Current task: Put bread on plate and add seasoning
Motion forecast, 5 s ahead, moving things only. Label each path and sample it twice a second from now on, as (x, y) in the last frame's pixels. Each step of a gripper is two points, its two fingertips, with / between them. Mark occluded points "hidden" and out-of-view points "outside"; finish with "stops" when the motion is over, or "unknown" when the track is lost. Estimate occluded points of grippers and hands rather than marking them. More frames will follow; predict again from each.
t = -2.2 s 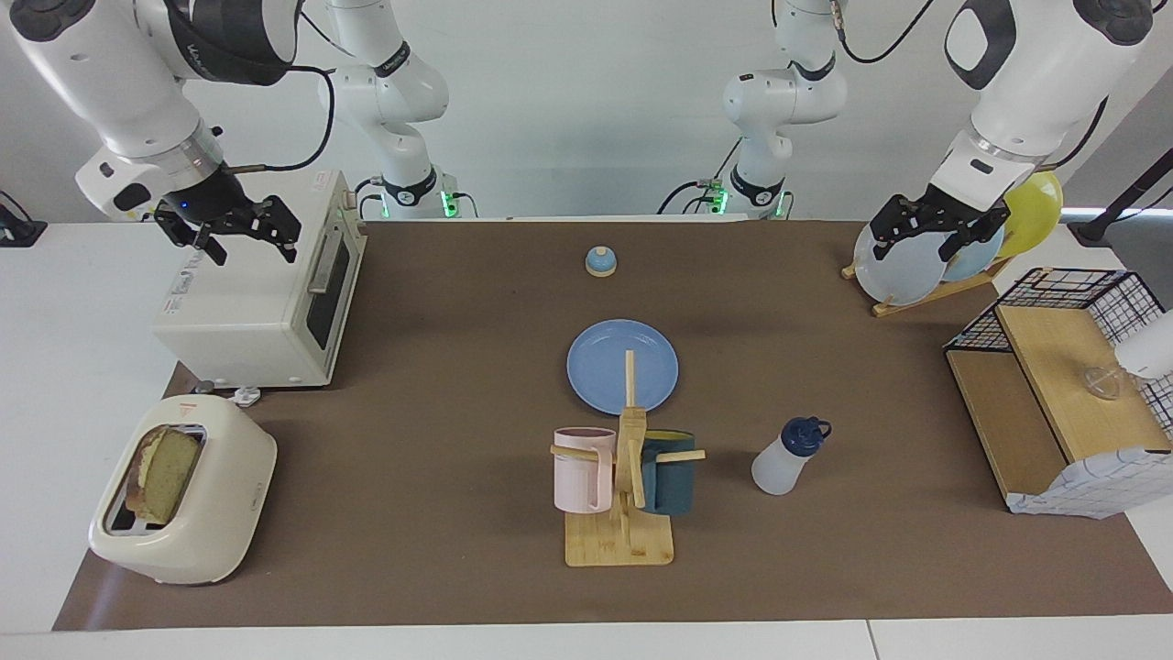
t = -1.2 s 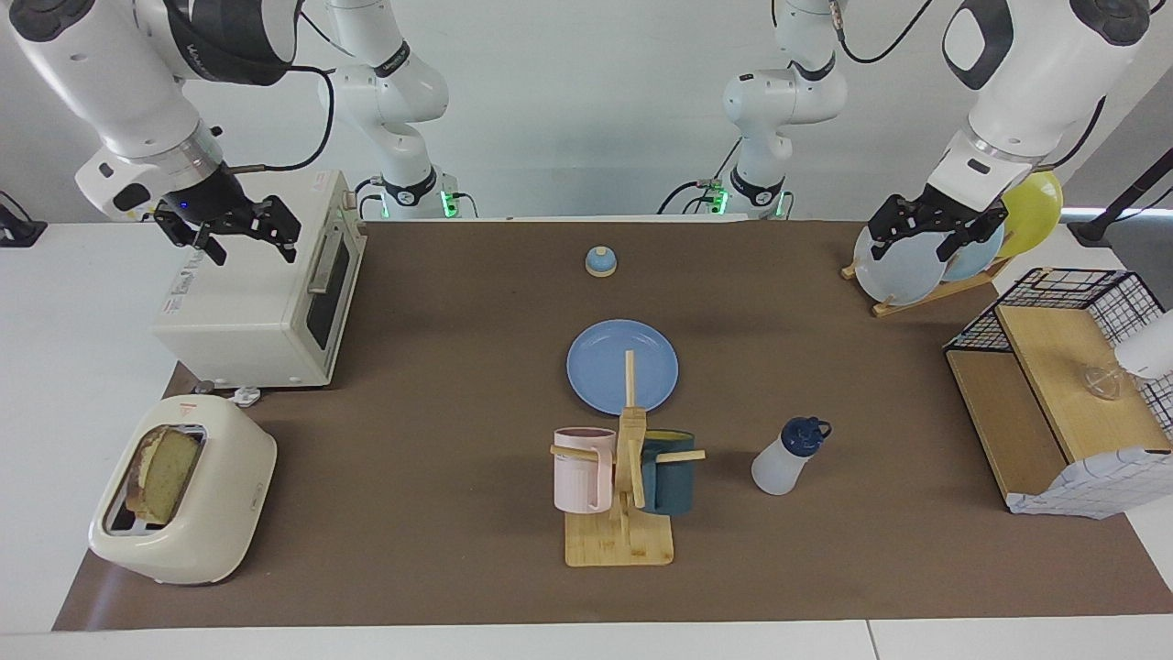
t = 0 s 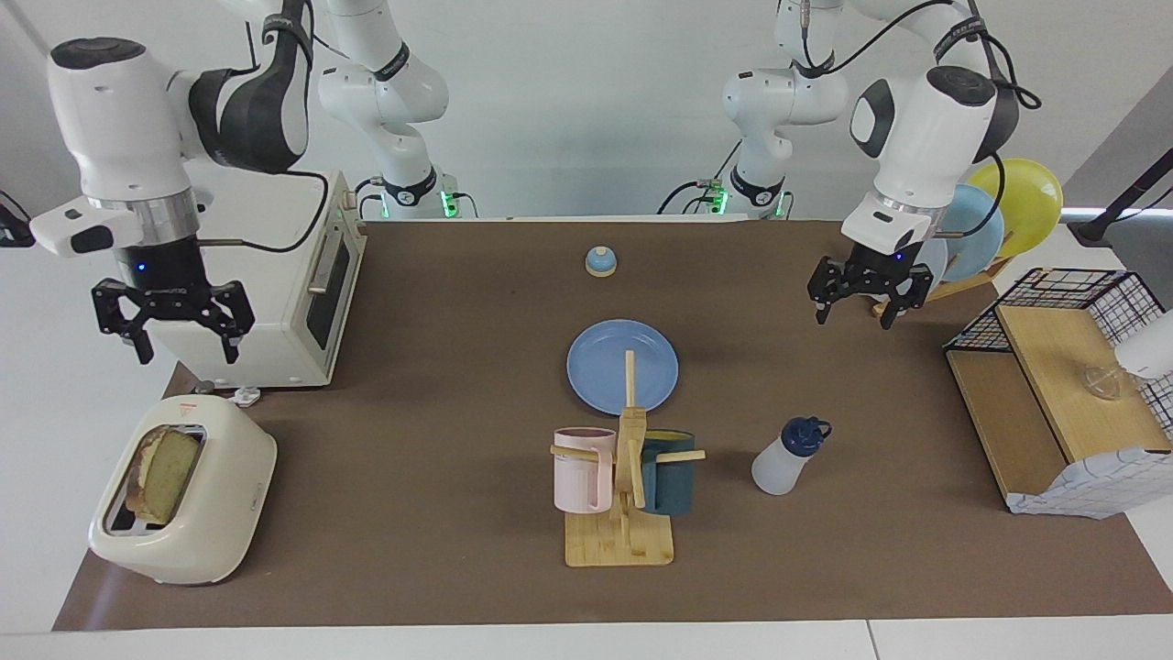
slice of bread: (163, 475) (163, 475) (162, 476) (178, 470) (263, 435) (424, 361) (557, 334) (613, 346) (630, 346) (644, 345) (638, 351)
robot's left gripper: (825, 321)/(885, 325) (799, 358)/(855, 361) (771, 387)/(824, 391) (747, 404)/(797, 408) (749, 421)/(799, 422) (745, 432)/(796, 431) (747, 443)/(799, 441) (743, 450)/(796, 448) (749, 456)/(802, 454) (759, 467)/(812, 464) (764, 474)/(818, 470)
robot's right gripper: (148, 364)/(228, 364) (123, 429)/(202, 431) (127, 440)/(175, 439) (143, 443)/(152, 443) (218, 403)/(225, 402) (419, 321)/(425, 320) (550, 299)/(555, 299) (611, 313)/(615, 312) (623, 315)/(627, 314) (633, 312)/(637, 312) (625, 319)/(628, 318)

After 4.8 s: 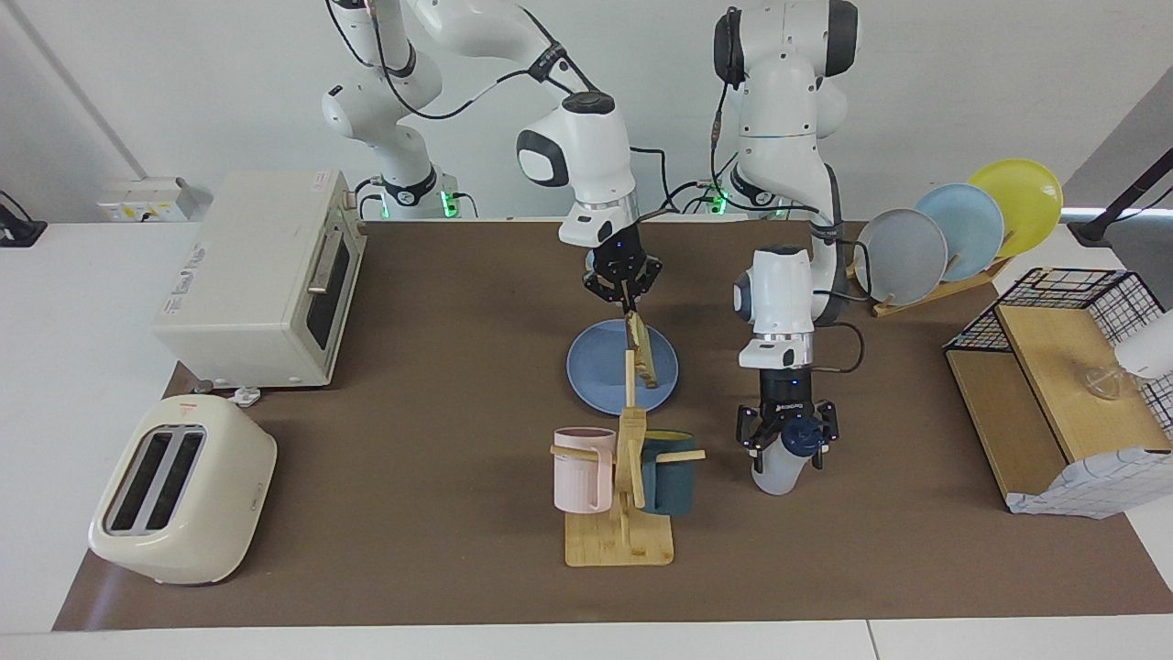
slice of bread: (642, 350) (634, 353) (623, 354) (615, 353) (603, 352) (598, 355) stops
seasoning bottle with blue cap: (786, 457) (786, 457) (787, 457) (789, 457) (792, 459) (795, 464) (803, 472) (817, 465) (815, 428) (798, 377) (778, 322)
robot's left gripper: (762, 473)/(817, 469) (766, 475)/(820, 471) (764, 475)/(818, 471) (764, 477)/(812, 474) (771, 481)/(802, 478) (777, 485)/(804, 483) (786, 493)/(814, 490) (796, 485)/(824, 482) (785, 445)/(814, 445) (773, 384)/(802, 390) (752, 325)/(778, 341)
robot's right gripper: (630, 316)/(633, 315) (617, 320)/(621, 319) (597, 330)/(601, 330) (591, 329)/(595, 328) (576, 331)/(579, 331) (570, 333)/(574, 333) (555, 331)/(586, 335) (557, 317)/(605, 319) (576, 300)/(628, 300) (571, 289)/(625, 289) (583, 259)/(638, 255)

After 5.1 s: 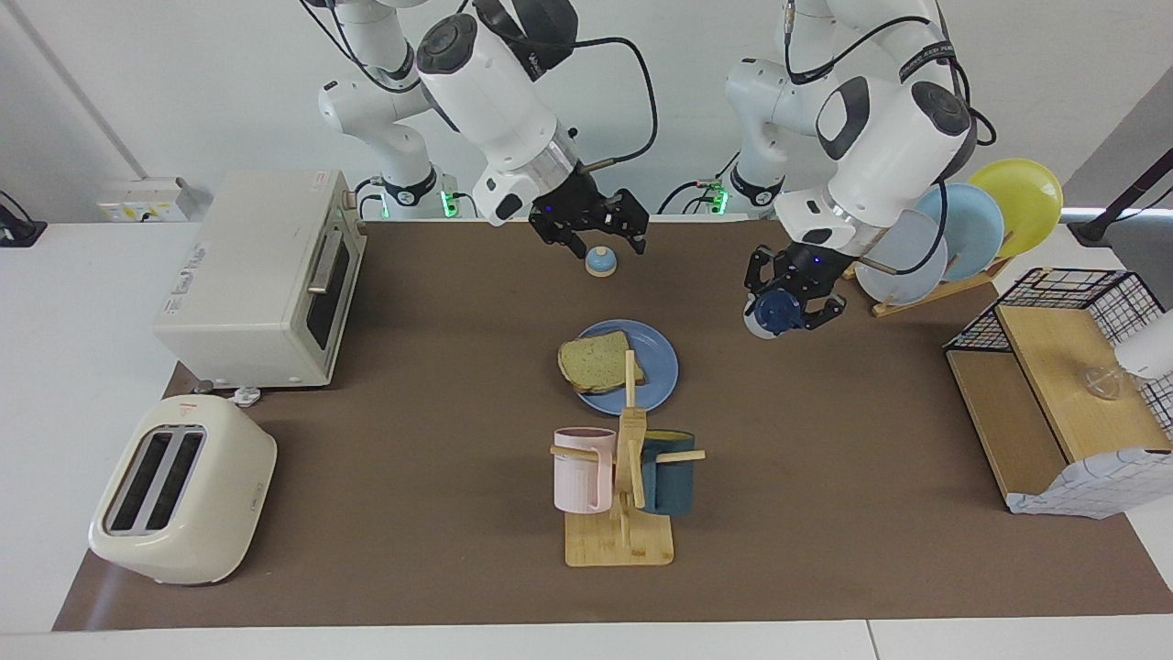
seasoning bottle with blue cap: (773, 312) (761, 281) (748, 258) (738, 252) stops
robot's left gripper: (752, 315)/(778, 332) (749, 277)/(767, 300) (743, 254)/(755, 279) (735, 251)/(744, 276) stops
robot's right gripper: (587, 255)/(641, 250) (603, 232)/(657, 221) (667, 211)/(723, 191) (671, 219)/(730, 196) (673, 226)/(724, 204) (693, 220)/(733, 202) (704, 220)/(723, 212) (706, 222)/(720, 216) stops

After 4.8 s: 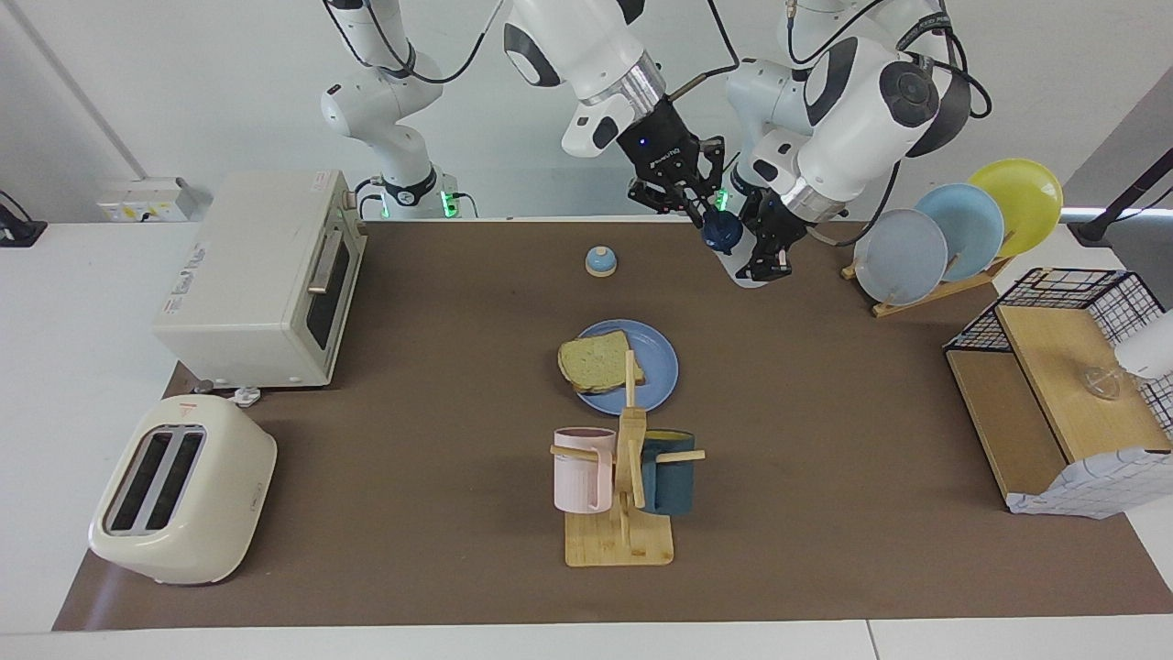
seasoning bottle with blue cap: (739, 249) (739, 249) (740, 250) (746, 254) (749, 256) (743, 254) (739, 253) (739, 254) (742, 262) (746, 280) (769, 301)
robot's left gripper: (737, 251)/(743, 276) (737, 251)/(743, 276) (738, 252)/(744, 277) (742, 253)/(750, 279) (745, 256)/(753, 281) (741, 254)/(749, 279) (735, 252)/(742, 277) (735, 253)/(742, 278) (734, 258)/(744, 283) (735, 279)/(751, 301) (752, 302)/(774, 321)
robot's right gripper: (704, 225)/(717, 218) (706, 223)/(715, 219) (708, 224)/(717, 220) (715, 229)/(723, 227) (719, 235)/(725, 234) (719, 237)/(723, 236) (714, 240)/(725, 237) (649, 267)/(696, 254) (468, 309)/(525, 302) (316, 249)/(380, 251) (277, 247)/(342, 245)

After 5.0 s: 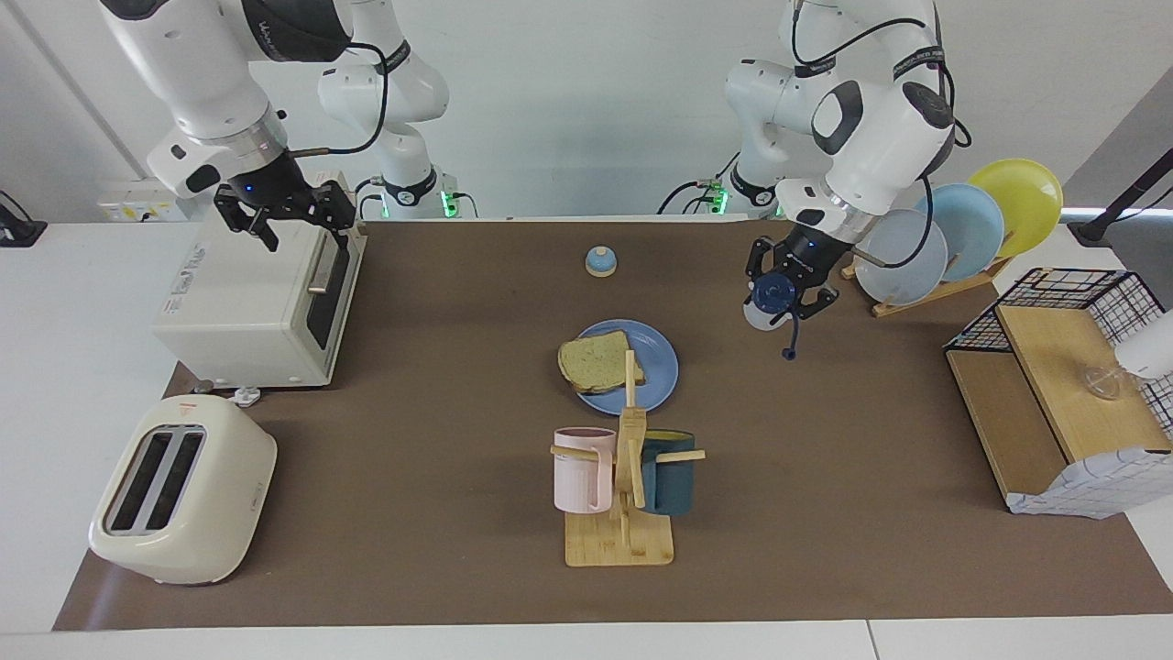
seasoning bottle with blue cap: (770, 302) (775, 324) (772, 347) (779, 369) (769, 384) (763, 393) (761, 396) (735, 383) (699, 338) (680, 281) (681, 266)
robot's left gripper: (752, 303)/(774, 322) (754, 333)/(781, 345) (749, 362)/(777, 370) (759, 389)/(788, 394) (751, 404)/(779, 407) (746, 416)/(774, 418) (745, 416)/(772, 419) (737, 415)/(765, 418) (683, 348)/(708, 360) (674, 276)/(692, 293) (696, 264)/(706, 282)

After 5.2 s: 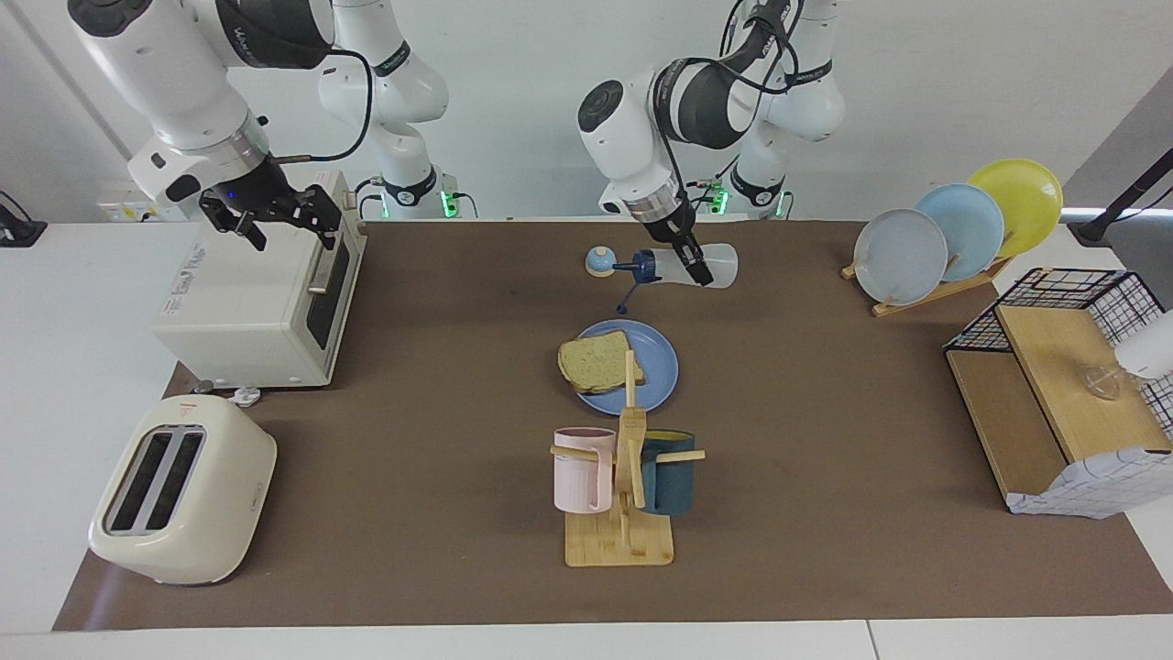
seasoning bottle with blue cap: (684, 266) (685, 275) (721, 303) (720, 297) (689, 281) (720, 298) (741, 313) (691, 290) (713, 300) (745, 325) (698, 313)
robot's left gripper: (700, 265)/(708, 283) (707, 274)/(711, 291) (741, 297)/(743, 314) (759, 304)/(762, 321) (692, 265)/(691, 281) (757, 301)/(760, 318) (779, 318)/(783, 336) (696, 276)/(695, 292) (753, 304)/(757, 321) (762, 319)/(768, 336) (718, 311)/(725, 325)

